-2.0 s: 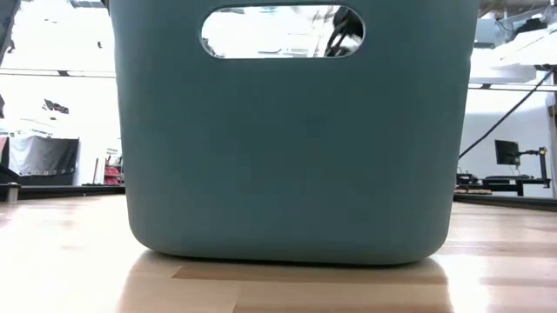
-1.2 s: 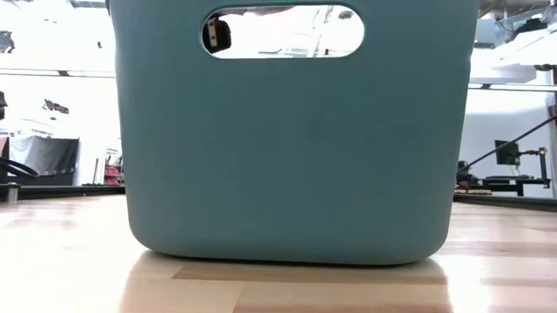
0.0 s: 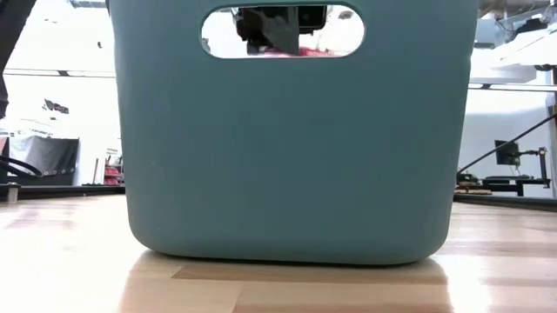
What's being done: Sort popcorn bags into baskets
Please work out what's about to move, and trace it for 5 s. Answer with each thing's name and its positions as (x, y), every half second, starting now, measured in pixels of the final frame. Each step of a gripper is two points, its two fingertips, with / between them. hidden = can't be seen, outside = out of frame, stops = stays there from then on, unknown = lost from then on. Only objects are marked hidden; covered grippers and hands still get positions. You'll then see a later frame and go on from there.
red popcorn bag: (293, 94) (295, 81) (298, 94) stops
left gripper: (291, 72)/(298, 70) (270, 63)/(314, 57) (266, 51)/(305, 47) (238, 56)/(266, 49) (217, 96)/(239, 87) (215, 131)/(240, 123) (224, 136)/(245, 129) (234, 141)/(250, 135) (242, 135)/(253, 131) (247, 113)/(253, 112) (251, 86)/(256, 86)
right gripper: (396, 43)/(409, 43) (400, 39)/(412, 35) (406, 46)/(416, 34) (390, 79)/(404, 71) (352, 103)/(371, 100) (301, 119)/(322, 119) (302, 125)/(320, 125) (304, 131)/(319, 131) (305, 123)/(316, 123) (305, 93)/(312, 93) (323, 70)/(330, 70)

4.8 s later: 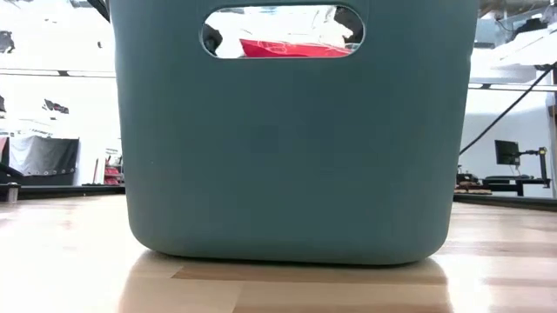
red popcorn bag: (309, 67) (318, 76) hidden hidden hidden hidden hidden hidden (303, 26) (303, 36) (303, 45)
left gripper: (252, 83)/(258, 83) (248, 91)/(253, 91) (239, 126)/(248, 126) (237, 134)/(248, 132) (236, 141)/(248, 138) (248, 113)/(253, 113) (257, 86)/(262, 85) (265, 59)/(271, 56) (274, 31)/(280, 28) (271, 31)/(277, 22) (268, 31)/(273, 15)
right gripper: (326, 65)/(332, 65) (318, 78)/(326, 78) (309, 122)/(326, 122) (299, 116)/(314, 116) (290, 110)/(301, 110) (300, 83)/(306, 83) (326, 74)/(335, 72) (352, 65)/(363, 62) (379, 57)/(392, 52) (383, 53)/(396, 48) (388, 50)/(401, 43)

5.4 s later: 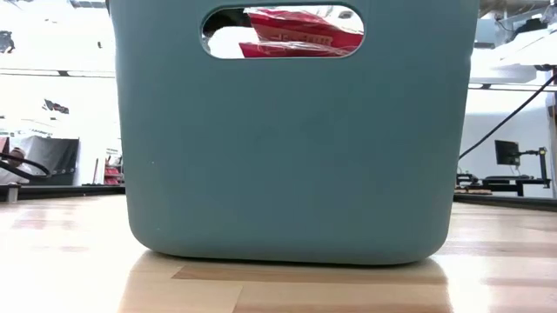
left gripper: (265, 30)/(270, 10) (194, 14)/(198, 0) (161, 39)/(162, 14) (159, 59)/(159, 41) (166, 69)/(166, 53) (168, 75)/(168, 60) (165, 77)/(165, 68) stops
right gripper: (392, 48)/(405, 39) (402, 34)/(412, 22) (426, 37)/(427, 17) (427, 63)/(427, 47) (424, 84)/(424, 71) (423, 97)/(423, 85) (424, 104)/(424, 92) stops

